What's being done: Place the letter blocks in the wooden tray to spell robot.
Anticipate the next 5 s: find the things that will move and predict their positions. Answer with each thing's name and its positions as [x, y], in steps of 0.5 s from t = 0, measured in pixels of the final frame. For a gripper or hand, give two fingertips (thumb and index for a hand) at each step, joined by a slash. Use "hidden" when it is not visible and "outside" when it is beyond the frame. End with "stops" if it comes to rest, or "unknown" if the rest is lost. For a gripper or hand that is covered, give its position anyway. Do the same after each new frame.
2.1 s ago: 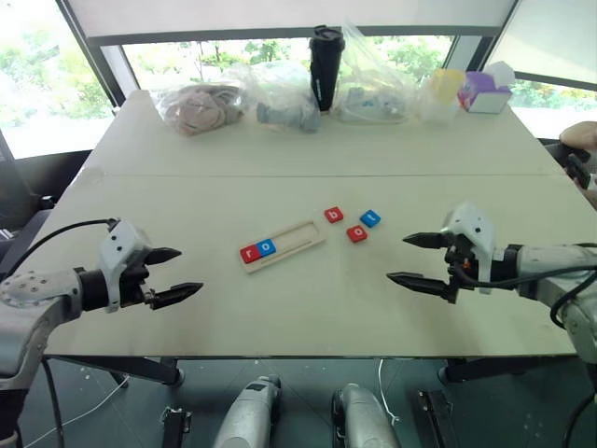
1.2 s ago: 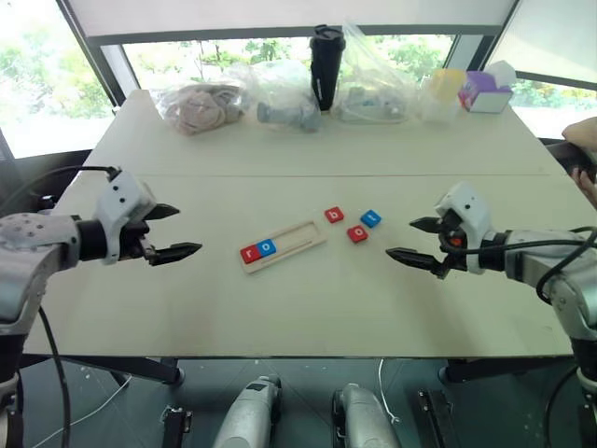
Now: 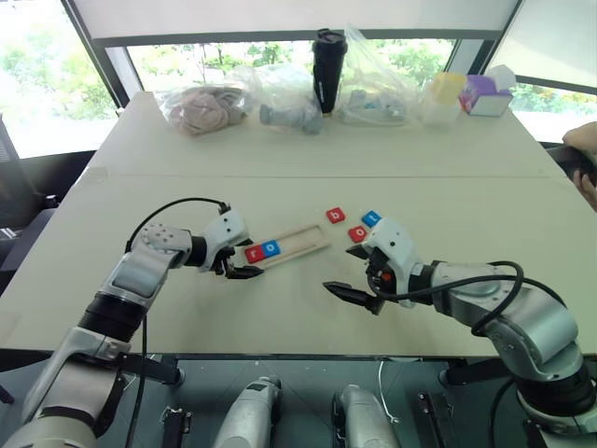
wooden tray: [286, 247] [282, 258] [275, 273] stops
red letter r block: [254, 254] [252, 261] [244, 271] [242, 271] stops
blue letter o block: [271, 248] [269, 257] [263, 269] [260, 269] stops
red letter b block: [334, 215] [332, 215] [330, 215] [327, 214] [332, 212] [368, 217] [372, 263] [371, 272] [371, 271] [353, 268] [290, 262]
left gripper: [254, 242]/[264, 271] [249, 248]/[254, 280] [243, 257]/[242, 292] [218, 244]/[227, 283] [200, 231]/[218, 269] [227, 225]/[243, 265] [239, 229]/[251, 271] [242, 235]/[253, 276] [242, 242]/[252, 283] [224, 253]/[235, 294] [209, 261]/[222, 301]
right gripper: [345, 251]/[323, 284] [357, 237]/[331, 263] [371, 218]/[340, 236] [344, 209]/[321, 221] [334, 207]/[319, 214] [371, 212]/[356, 217] [386, 250]/[365, 254] [404, 224]/[375, 251] [376, 256]/[365, 288] [356, 260]/[350, 277] [291, 251]/[289, 272]
human hand: [586, 175]/[576, 171] [583, 173]/[574, 169] [579, 171]/[570, 167] [573, 168]/[563, 164] [569, 165]/[560, 162] stops

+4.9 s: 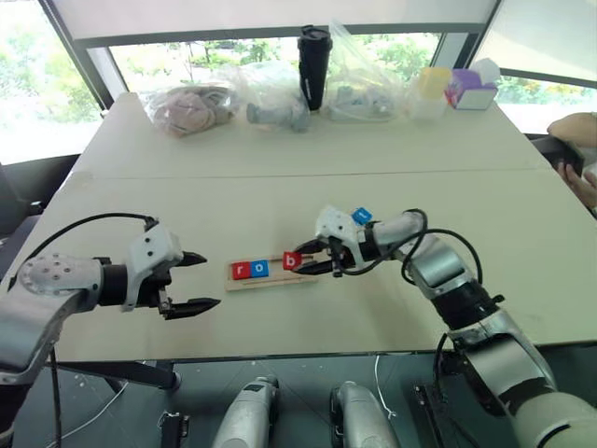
red letter b block: [292, 260] [280, 266] stops
red letter o block: hidden [346, 231] hidden hidden hidden [346, 231] [364, 247] [382, 262] [377, 271] stops
left gripper: [208, 260]/[221, 301] [212, 261]/[228, 301] [213, 259]/[229, 299] [214, 257]/[231, 295] [229, 243]/[246, 282] [243, 233]/[259, 273] [242, 232]/[257, 271] [240, 231]/[256, 268] [244, 230]/[258, 267] [244, 236]/[258, 275] [243, 243]/[257, 282]
right gripper: [294, 250]/[291, 271] [282, 256]/[281, 275] [278, 243]/[277, 270] [278, 229]/[276, 265] [324, 224]/[308, 251] [354, 221]/[330, 239] [372, 242]/[351, 251] [391, 262]/[372, 262] [392, 261]/[353, 263] [385, 255]/[367, 277] [375, 260]/[376, 290]

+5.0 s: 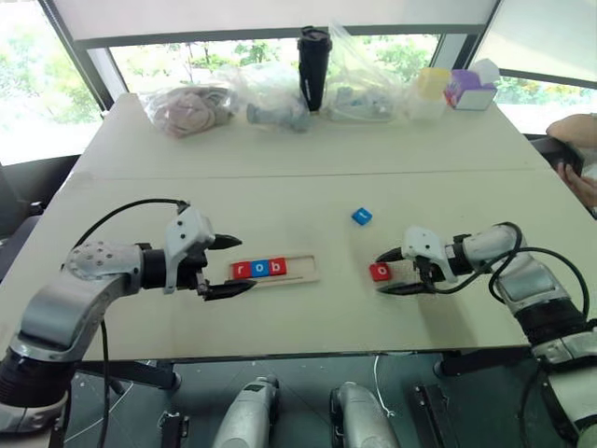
red letter o block: [380, 272] [330, 253] [298, 254] [294, 260] [292, 261] [293, 261] [293, 261] [293, 263] stops
right gripper: [375, 260]/[376, 290] [330, 243]/[329, 266] [298, 244]/[297, 264] [293, 250]/[293, 270] [290, 249]/[291, 274] [292, 238]/[291, 271] [298, 219]/[290, 252] [316, 210]/[302, 240] [347, 204]/[326, 229] [378, 198]/[351, 217] [367, 209]/[345, 222]

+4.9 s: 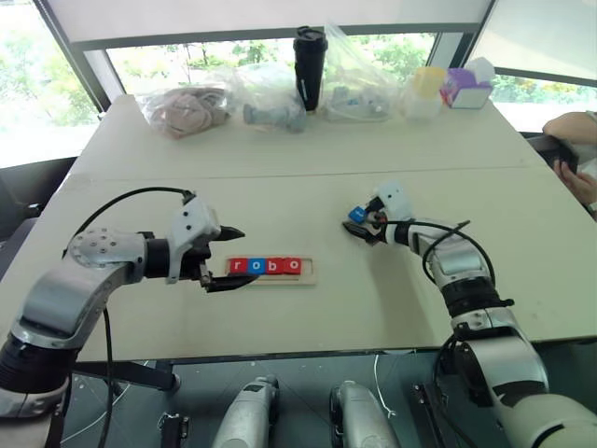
blue letter t block: [358, 216] [368, 217] [382, 272] [382, 274] [382, 276] [362, 272] [338, 266] [320, 266] [316, 266] [312, 267] [307, 266]
left gripper: [245, 234]/[259, 275] [242, 235]/[256, 276] [246, 234]/[257, 274] [249, 238]/[257, 280] [251, 241]/[257, 287] [245, 241]/[254, 285] [240, 242]/[250, 285] [237, 242]/[249, 284] [238, 244]/[250, 286] stops
right gripper: [366, 208]/[342, 223] [372, 212]/[356, 218] [389, 267]/[371, 268] [392, 258]/[377, 277] [396, 249]/[383, 286] [369, 251]/[363, 282] [344, 252]/[341, 276] [324, 255]/[323, 275] [320, 255]/[319, 275] [316, 256]/[315, 275] [312, 256]/[310, 275]

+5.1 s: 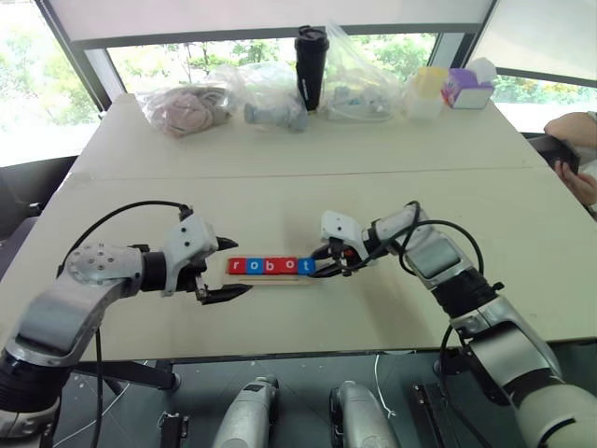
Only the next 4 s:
wooden tray: [268, 270] [287, 282] [287, 282] [286, 290] stops
red letter r block: [236, 266] [259, 301] [259, 301] [270, 317] [274, 320] stops
blue letter o block: [254, 266] [273, 287] [273, 287] [278, 300] stops
red letter b block: [271, 266] [286, 275] [286, 275] [285, 283] stops
blue letter t block: [306, 266] [312, 255] [312, 255] [299, 255] [298, 254] stops
right gripper: [311, 256]/[309, 275] [310, 243]/[308, 281] [312, 228]/[308, 265] [323, 225]/[316, 260] [319, 219]/[313, 254] [308, 218]/[303, 255] [309, 217]/[304, 251] [316, 220]/[310, 255] [310, 222]/[304, 257]

